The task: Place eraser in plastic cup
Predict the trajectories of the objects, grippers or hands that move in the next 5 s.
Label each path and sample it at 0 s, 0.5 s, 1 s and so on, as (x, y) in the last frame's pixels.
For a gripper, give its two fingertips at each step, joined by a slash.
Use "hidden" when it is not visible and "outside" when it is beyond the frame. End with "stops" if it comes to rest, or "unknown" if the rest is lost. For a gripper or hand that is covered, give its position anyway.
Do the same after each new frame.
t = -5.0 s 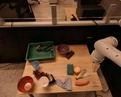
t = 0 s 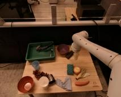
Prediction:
robot's right gripper: (75, 59)/(70, 49) (74, 58)/(69, 49) (72, 57)/(68, 51) (67, 55)/(65, 52) (72, 57)/(68, 48) (75, 56)/(71, 47) (74, 56)/(71, 47) (74, 56)/(70, 47) (73, 57)/(70, 48) (73, 56)/(70, 50) (72, 56)/(69, 51)

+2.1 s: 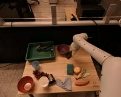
black eraser: (70, 55) (70, 55) (70, 55) (70, 55) (70, 55) (70, 55) (70, 55) (70, 56) (71, 55) (73, 53) (70, 53)
robot's right gripper: (73, 57)/(69, 47) (75, 56)/(71, 47) (74, 56)/(71, 47) (74, 56)/(70, 48) (73, 57)/(70, 48) (72, 56)/(70, 50) (72, 56)/(69, 51) (72, 55)/(70, 52) (75, 54)/(73, 51) (76, 52)/(75, 49) (72, 51)/(70, 47)

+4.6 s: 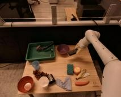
black eraser: (73, 52) (70, 53) (67, 54) (64, 55) (61, 55) (58, 56) (55, 57) (52, 58) (51, 59) (50, 59) (48, 60)
robot's right gripper: (76, 52)/(74, 48) (71, 51)/(69, 47) (66, 50)/(65, 49) (64, 51)/(64, 50) (62, 51)/(62, 51) (60, 52)/(60, 52) (57, 53)/(57, 52) (54, 54)/(54, 53) (53, 55)/(52, 54) (52, 56)/(51, 55) (50, 56)/(50, 56)

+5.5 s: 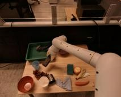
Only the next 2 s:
black eraser: (47, 61) (45, 62) (44, 62) (42, 61) (39, 61)
robot's right gripper: (48, 57)/(48, 57) (46, 58)/(45, 58) (45, 58)/(45, 58) (44, 57)/(43, 57) (40, 56)/(40, 56)

